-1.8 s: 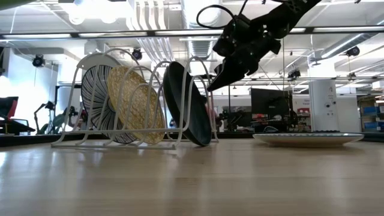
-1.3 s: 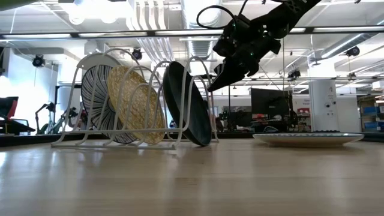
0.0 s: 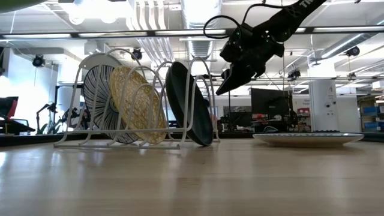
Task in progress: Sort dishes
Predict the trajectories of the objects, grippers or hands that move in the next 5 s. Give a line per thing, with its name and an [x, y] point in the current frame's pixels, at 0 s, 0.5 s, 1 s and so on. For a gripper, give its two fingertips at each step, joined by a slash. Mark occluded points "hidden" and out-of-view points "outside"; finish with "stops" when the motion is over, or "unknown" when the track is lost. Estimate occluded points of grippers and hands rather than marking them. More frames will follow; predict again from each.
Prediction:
white wire dish rack: [141, 105] [141, 105] [141, 105] [141, 105] [145, 105] [148, 105] [148, 105] [148, 105] [147, 105] [146, 105] [150, 105]
black and white striped plate: [112, 104] [112, 104] [112, 104] [112, 104] [117, 104] [120, 104] stops
yellow patterned plate: [138, 105] [138, 105] [138, 105] [138, 105] [142, 105] [146, 106] [146, 106] [146, 106] [146, 106] [145, 106] [149, 106]
dark teal plate: [190, 104] [189, 104] [189, 104] [189, 104] [194, 105] [198, 105] [198, 105] [198, 105] [198, 105] [196, 105] [200, 106]
light green plate: [11, 3] [12, 3] [13, 3] [14, 4] [16, 4] [18, 5] [19, 5] [19, 5] stops
robot's right gripper: [219, 92]/[217, 93] [213, 85]/[209, 87] [210, 87]/[209, 87] [210, 87]/[210, 88] [216, 92]/[216, 92] [225, 99]/[225, 99] [222, 88]/[221, 88] [214, 80]/[211, 83] [212, 81]/[212, 81] [214, 83]/[214, 83] [223, 90]/[223, 90]

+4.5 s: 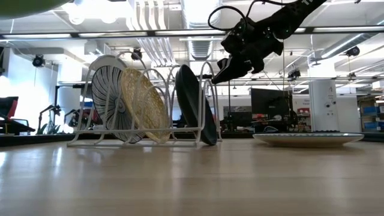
white wire dish rack: [146, 105] [150, 105] [150, 105] [150, 105] [150, 105] [151, 105] [157, 105] [161, 105] [161, 105] [162, 105] [169, 105]
black and white striped plate: [119, 104] [122, 104] [122, 104] [122, 104] [122, 104] [123, 104] [128, 104] [131, 104] [131, 104] [132, 104] [138, 104]
yellow patterned plate: [145, 106] [149, 106] [149, 106] [149, 106] [149, 106] [151, 106] [157, 106] [161, 106] [161, 106] [162, 106] [167, 106]
dark teal plate: [196, 105] [200, 106] [200, 106] [200, 106] [200, 106] [202, 106] [209, 106] [213, 106] [213, 106] [214, 106] [219, 106]
light green plate: [21, 5] [22, 6] [26, 7] [26, 7] [21, 6] [18, 5] [17, 5] [18, 6] [21, 8] [25, 10] [30, 11]
robot's right gripper: [214, 83]/[214, 83] [223, 90]/[223, 90] [215, 75]/[215, 75] [210, 57]/[210, 57] [204, 58]/[204, 58] [210, 72]/[210, 72] [218, 74]/[218, 74] [218, 59]/[218, 59] [213, 55]/[213, 55] [222, 67]/[222, 67] [228, 73]/[228, 73]

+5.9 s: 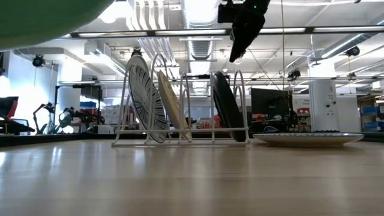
light green plate: [39, 13] [85, 9] [131, 4] [153, 2] [138, 3] [132, 3] [126, 4] [118, 4] [110, 5] [105, 7] [105, 12]
robot's left gripper: outside outside outside outside outside outside outside outside outside outside [84, 6]/[86, 7]
robot's right gripper: [232, 62]/[232, 62] [215, 47]/[215, 47] [229, 22]/[229, 22] [230, 29]/[230, 29] [207, 35]/[207, 35] [205, 42]/[205, 42] [198, 41]/[198, 41] [161, 50]/[161, 50] [155, 49]/[155, 49] [132, 38]/[132, 38] outside

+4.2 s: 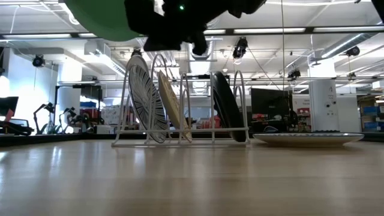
light green plate: [107, 5] [103, 8] [111, 15] [120, 17] [124, 16] [127, 16] [131, 15] [135, 14] [141, 12] [146, 9] [152, 7]
robot's left gripper: outside outside [90, 7]/[92, 9] [104, 12]/[105, 14] [104, 3]/[105, 5] [108, 5]/[109, 7] [112, 8]/[113, 10] [112, 11]/[117, 18] [105, 14]/[113, 24] [96, 17]/[104, 26] [87, 14]/[95, 19]
robot's right gripper: [147, 48]/[147, 48] [135, 10]/[135, 10] outside outside outside outside outside outside outside outside outside

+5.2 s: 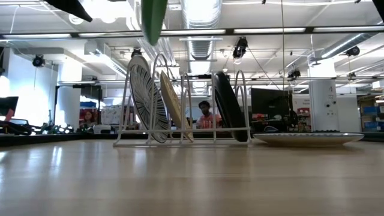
white wire dish rack: [182, 106] [182, 106] [182, 106] [182, 106] [182, 106] [182, 106] [182, 106] [183, 106] [185, 106] [191, 106] [193, 106]
black and white striped plate: [149, 104] [149, 104] [149, 104] [149, 104] [149, 104] [149, 104] [149, 104] [149, 104] [152, 104] [157, 104] [159, 104]
yellow patterned plate: [176, 107] [176, 107] [176, 107] [176, 107] [176, 107] [176, 107] [176, 107] [177, 107] [179, 107] [184, 107] [185, 107]
dark teal plate: [231, 107] [231, 107] [231, 107] [231, 107] [231, 107] [231, 107] [231, 107] [232, 107] [234, 107] [238, 107] [240, 107]
light green plate: [154, 6] [167, 4] [172, 6] [170, 4] [169, 3] [169, 4] [169, 4] [169, 5] [170, 8] [176, 15] [181, 39]
robot's left gripper: [87, 16]/[92, 21] [85, 25]/[85, 25] [90, 3]/[90, 3] [104, 32]/[104, 32] [115, 59]/[115, 59] [127, 72]/[127, 72] [133, 84]/[133, 84] [138, 79]/[138, 79] [141, 75]/[141, 75] [145, 79]/[145, 79] [148, 77]/[148, 77]
robot's right gripper: outside outside outside outside outside outside outside outside outside outside [171, 12]/[171, 12]

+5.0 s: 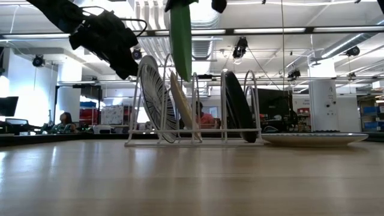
white wire dish rack: [193, 106] [193, 106] [194, 106] [195, 106] [196, 106] [192, 106] [187, 106] [184, 107] stops
black and white striped plate: [159, 104] [159, 104] [160, 104] [161, 104] [162, 104] [158, 104] [153, 105] stops
yellow patterned plate: [185, 107] [186, 107] [186, 107] [187, 107] [187, 107] [182, 107] [176, 107] [171, 107] stops
dark teal plate: [240, 107] [240, 107] [241, 107] [242, 107] [242, 107] [237, 107] [230, 108] [224, 108] stops
light green plate: [181, 39] [179, 48] [180, 50] [180, 53] [181, 56] [178, 57] [173, 58] [169, 59] stops
robot's left gripper: [148, 77]/[148, 77] [149, 76]/[149, 76] [148, 76]/[148, 76] [145, 71]/[145, 71] [153, 73]/[153, 73] [142, 81]/[142, 81] [137, 66]/[137, 66] [123, 53]/[123, 53] [119, 77]/[119, 77] [129, 86]/[129, 86] [138, 87]/[138, 87]
robot's right gripper: [171, 12]/[171, 12] [166, 22]/[166, 22] [165, 21]/[165, 22] [165, 27]/[165, 27] [165, 32]/[165, 32] [161, 30]/[161, 30] stops

